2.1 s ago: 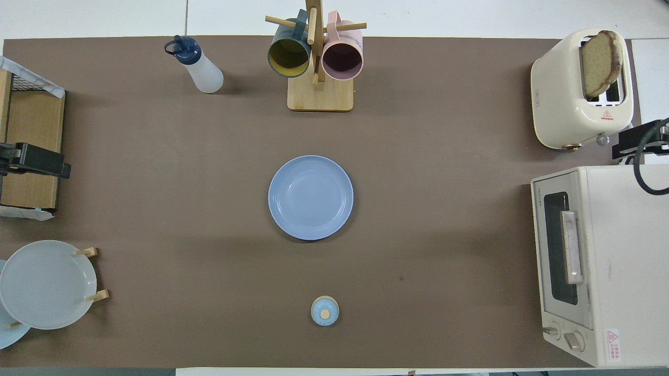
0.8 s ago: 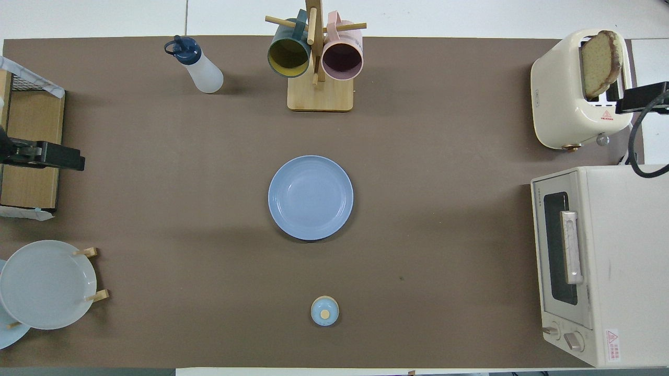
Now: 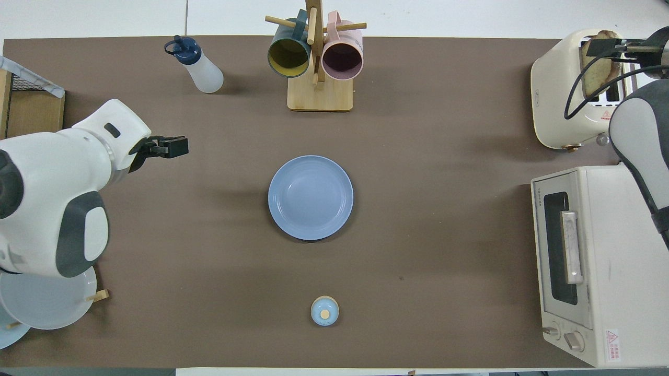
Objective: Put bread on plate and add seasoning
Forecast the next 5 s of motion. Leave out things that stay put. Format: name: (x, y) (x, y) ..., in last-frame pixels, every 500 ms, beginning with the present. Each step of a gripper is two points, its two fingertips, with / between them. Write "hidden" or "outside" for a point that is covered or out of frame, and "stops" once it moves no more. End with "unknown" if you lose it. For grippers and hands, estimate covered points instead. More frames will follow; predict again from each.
slice of bread: (599, 66) (601, 66) (607, 66) (559, 76) (452, 100) (356, 140) (308, 172) (297, 186) (306, 190) (313, 193) (315, 192)
white seasoning bottle with blue cap: (198, 66) (198, 66) (198, 66) (198, 66) (198, 66) (198, 66) (198, 66) (198, 66) (196, 64) (191, 61) (177, 56)
robot's left gripper: (181, 137)/(137, 136) (211, 122)/(172, 120) (216, 105)/(178, 107) (224, 87)/(187, 90) (216, 67)/(178, 72) (214, 68)/(177, 73) (214, 64)/(177, 69) (216, 60)/(181, 65) (210, 60)/(190, 63) (203, 58)/(187, 61) (189, 51)/(170, 53)
robot's right gripper: (642, 54)/(592, 49) (628, 62)/(601, 61) (619, 66)/(614, 67) (603, 62)/(598, 64) (456, 95)/(452, 96) (355, 142)/(352, 142) (309, 173)/(305, 173) (297, 191)/(294, 191) (310, 195)/(307, 195) (330, 196)/(327, 196) (336, 196)/(324, 194)

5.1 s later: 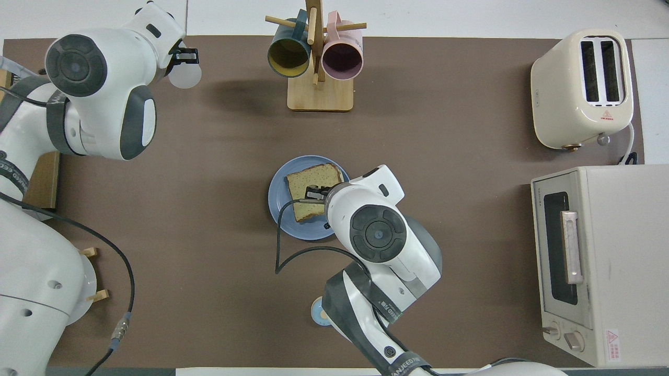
white seasoning bottle with blue cap: (174, 54) (162, 75) (168, 136) (194, 194) (208, 224) stops
robot's left gripper: (185, 51)/(166, 50) (174, 81)/(154, 75) (163, 149)/(147, 132) (210, 220)/(202, 199) (218, 243)/(214, 222) (218, 247)/(213, 226) (222, 246)/(217, 224) (222, 246)/(217, 224) (222, 246)/(217, 225) (222, 245)/(216, 224) (224, 241)/(218, 219)
robot's right gripper: (343, 194)/(323, 190) (362, 181)/(320, 172) (359, 177)/(316, 168) (355, 178)/(310, 164) (310, 204)/(259, 185) (265, 215)/(225, 200) (255, 228)/(220, 218) (253, 231)/(228, 223) (251, 228)/(232, 223) (246, 225)/(238, 223) (249, 216)/(242, 213)

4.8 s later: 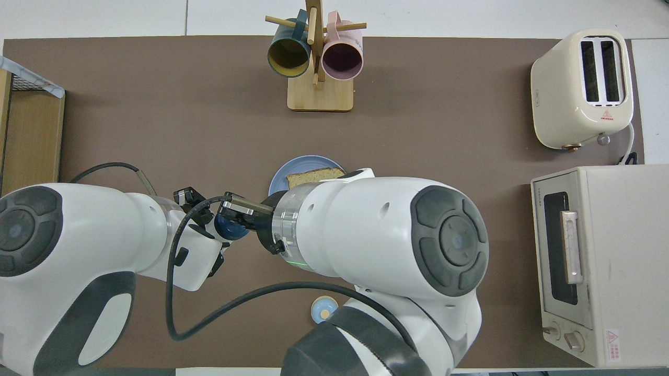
white seasoning bottle with blue cap: (210, 227) (210, 225) (211, 224) (213, 228) (219, 234) (214, 231) (218, 226) hidden hidden (247, 189) (252, 177)
robot's left gripper: (223, 242)/(217, 221) (224, 240)/(218, 218) (224, 239)/(218, 218) (227, 249)/(221, 227) (227, 254)/(223, 232) (214, 246)/(208, 225) (209, 240)/(203, 220) (230, 217)/(226, 198) (246, 204)/(245, 186) (238, 198)/(240, 180) (239, 178)/(246, 161)
robot's right gripper: (248, 219)/(241, 216) (248, 214)/(241, 211) (248, 211)/(241, 208) (247, 191)/(242, 187) (265, 196)/(237, 176) (372, 163)/(329, 137) (509, 163)/(459, 154) (611, 158)/(552, 153) (636, 161)/(576, 158) (643, 163)/(583, 161) (654, 164)/(594, 161)

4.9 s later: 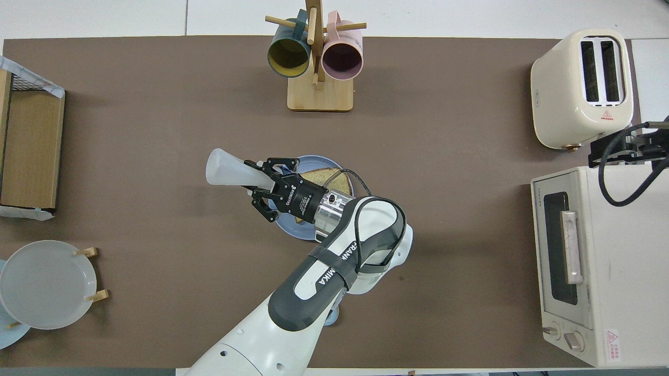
white seasoning bottle with blue cap: (249, 176) (269, 182) (264, 178) (272, 183) (272, 185) (258, 180) hidden hidden (204, 79) (206, 69) (213, 73)
robot's left gripper: (239, 179)/(245, 161) (262, 185)/(270, 168) (244, 175)/(251, 158) (245, 173)/(251, 156) (274, 194)/(282, 177) (242, 179)/(248, 162) (233, 179)/(227, 161) (216, 131)/(198, 119) (208, 77)/(189, 74) (220, 66)/(202, 65) (223, 70)/(207, 69)
robot's right gripper: (653, 164)/(593, 161) (659, 163)/(599, 161) (665, 162)/(605, 159) (668, 162)/(608, 159) (668, 162)/(607, 159) stops

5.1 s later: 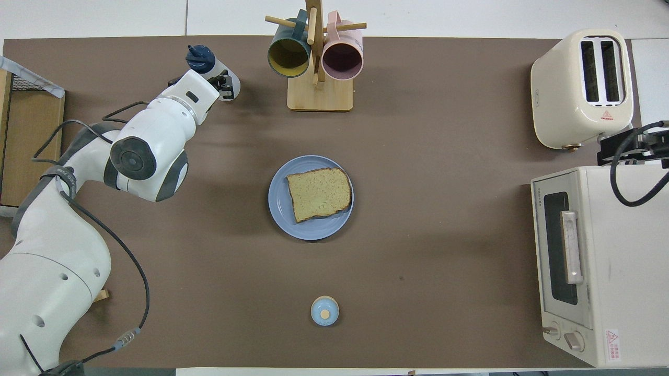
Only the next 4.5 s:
robot's left gripper: (224, 71)/(208, 70) (225, 73)/(209, 72) (226, 75)/(208, 73) (233, 81)/(197, 76) (216, 90)/(178, 87) (202, 111)/(159, 107) (162, 117)/(108, 114) (85, 150)/(22, 143) (73, 175)/(13, 175) (79, 169)/(23, 170)

